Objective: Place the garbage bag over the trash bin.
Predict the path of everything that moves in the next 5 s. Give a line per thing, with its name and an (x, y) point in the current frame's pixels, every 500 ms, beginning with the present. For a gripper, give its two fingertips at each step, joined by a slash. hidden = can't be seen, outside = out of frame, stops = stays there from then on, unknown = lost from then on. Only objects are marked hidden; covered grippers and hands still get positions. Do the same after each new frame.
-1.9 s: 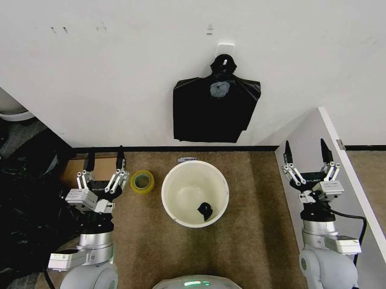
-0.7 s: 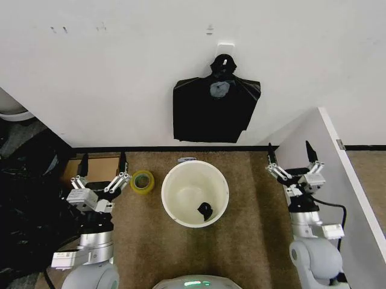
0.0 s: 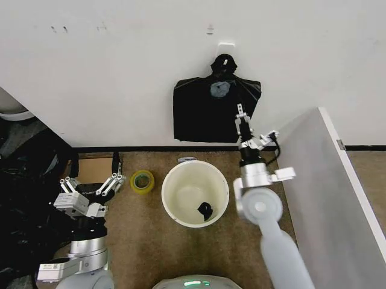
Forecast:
black garbage bag: (215, 105) (215, 105) (215, 104) (216, 103) (217, 104) (220, 109) (221, 113) (223, 119) (220, 126) stops
robot's right gripper: (242, 110)/(240, 97) (225, 101)/(225, 88) (221, 93)/(218, 83) (222, 88)/(221, 84) (225, 93)/(225, 93) (225, 111)/(225, 111) (223, 156)/(223, 156) (220, 177)/(220, 177) (225, 197)/(225, 197) (225, 185)/(224, 186) (230, 185)/(219, 200)

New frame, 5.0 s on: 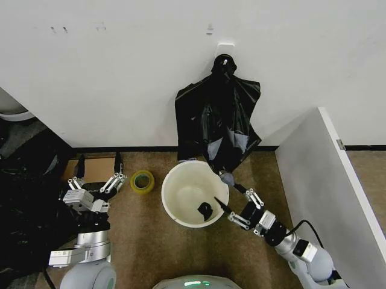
black garbage bag: (221, 125) (224, 122) (223, 117) (223, 117) (224, 116) (225, 117) (225, 119) (219, 119) (215, 119) stops
robot's left gripper: (84, 156)/(117, 152) (84, 155)/(116, 152) (81, 156)/(115, 152) (82, 158)/(115, 154) (83, 158)/(116, 155) (84, 158)/(117, 154) (85, 157)/(118, 154) (126, 129)/(155, 147) (176, 130)/(192, 157) (188, 125)/(204, 149) (192, 128)/(200, 141)
robot's right gripper: (230, 185)/(219, 200) (238, 190)/(222, 212) (260, 157)/(234, 168) (251, 128)/(228, 145) (245, 126)/(231, 145) (250, 128)/(243, 136) (250, 138)/(250, 138) (242, 133)/(242, 133) (229, 134)/(229, 134) stops

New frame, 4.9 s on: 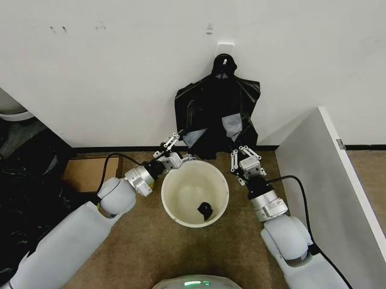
black garbage bag: (217, 120) (212, 121) (208, 131) (202, 141) (197, 151) (195, 167) (193, 183) (194, 186) (196, 188) (194, 196) (191, 207)
robot's left gripper: (192, 128)/(201, 141) (182, 131)/(183, 132) (167, 156)/(167, 156) (145, 134)/(145, 134) (154, 156)/(154, 156) (159, 173)/(159, 173) (161, 190)/(161, 190) (168, 169)/(168, 169) (173, 186)/(173, 186) (167, 201)/(168, 201) (150, 212)/(150, 212)
robot's right gripper: (231, 134)/(231, 135) (233, 136)/(232, 136) (238, 158)/(238, 158) (245, 153)/(245, 153) (236, 170)/(236, 170) (226, 190)/(226, 190) (224, 209)/(224, 209) (216, 189)/(216, 189) (218, 202)/(218, 202) (224, 220)/(224, 220) (226, 223)/(225, 223)

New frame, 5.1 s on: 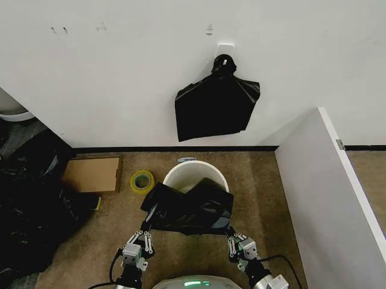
black garbage bag: (191, 209) (191, 207) (191, 207) (191, 207) (192, 212) (195, 217) (196, 217) (195, 219) (190, 215) (191, 212) (193, 212)
robot's left gripper: (147, 214)/(147, 214) (147, 211)/(147, 212) (151, 212)/(151, 212) (153, 213)/(153, 213) (146, 210)/(156, 211) (134, 215)/(159, 220) (133, 215)/(159, 220) (133, 222)/(158, 231) (130, 220)/(156, 228) (126, 216)/(152, 224) (145, 213)/(170, 227)
robot's right gripper: (226, 223)/(226, 223) (224, 219)/(223, 219) (223, 210)/(223, 210) (223, 206)/(223, 206) (234, 214)/(224, 220) (240, 225)/(221, 245) (243, 223)/(222, 241) (243, 228)/(225, 251) (250, 215)/(233, 236) (261, 209)/(244, 228) (244, 203)/(226, 227)

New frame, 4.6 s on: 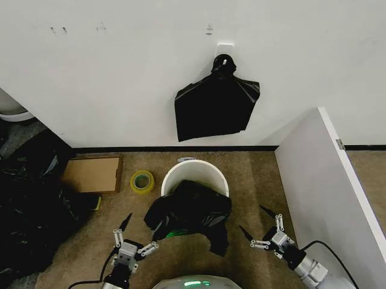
robot's left gripper: (134, 214)/(160, 224) (146, 214)/(171, 229) (146, 216)/(171, 230) (144, 215)/(170, 228) (144, 216)/(170, 228) (144, 220)/(168, 232) (156, 225)/(168, 231) (160, 228)/(160, 228) (157, 233)/(157, 233) (163, 228)/(163, 228) (167, 226)/(168, 226)
robot's right gripper: (260, 207)/(243, 226) (236, 207)/(218, 234) (226, 220)/(208, 242) (221, 226)/(212, 234) (228, 219)/(225, 221) (220, 219)/(220, 219) (219, 218)/(219, 218) (218, 217)/(218, 217) (218, 193)/(218, 193) (224, 182)/(224, 182) (234, 181)/(234, 181)

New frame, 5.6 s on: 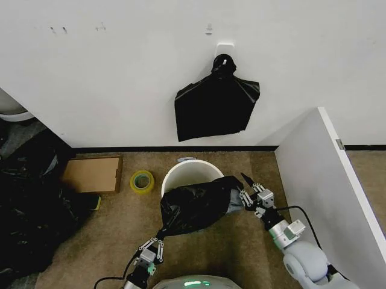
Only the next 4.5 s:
black garbage bag: (198, 205) (198, 204) (198, 202) (198, 202) (199, 202) (200, 207) (200, 212) (199, 213) (199, 215) (196, 218)
robot's left gripper: (167, 224)/(167, 225) (168, 225)/(168, 225) (168, 223)/(168, 223) (168, 222)/(168, 222) (168, 222)/(168, 222) (166, 222)/(166, 222) (160, 219)/(160, 219) (160, 217)/(160, 217) (154, 217)/(160, 219) (144, 216)/(163, 224)
robot's right gripper: (243, 176)/(237, 179) (269, 178)/(247, 178) (249, 210)/(223, 212) (244, 206)/(224, 207) (237, 200)/(232, 201) (241, 215)/(241, 215) (234, 216)/(234, 216) (229, 207)/(229, 207) (244, 219)/(236, 223) (255, 235)/(233, 246)

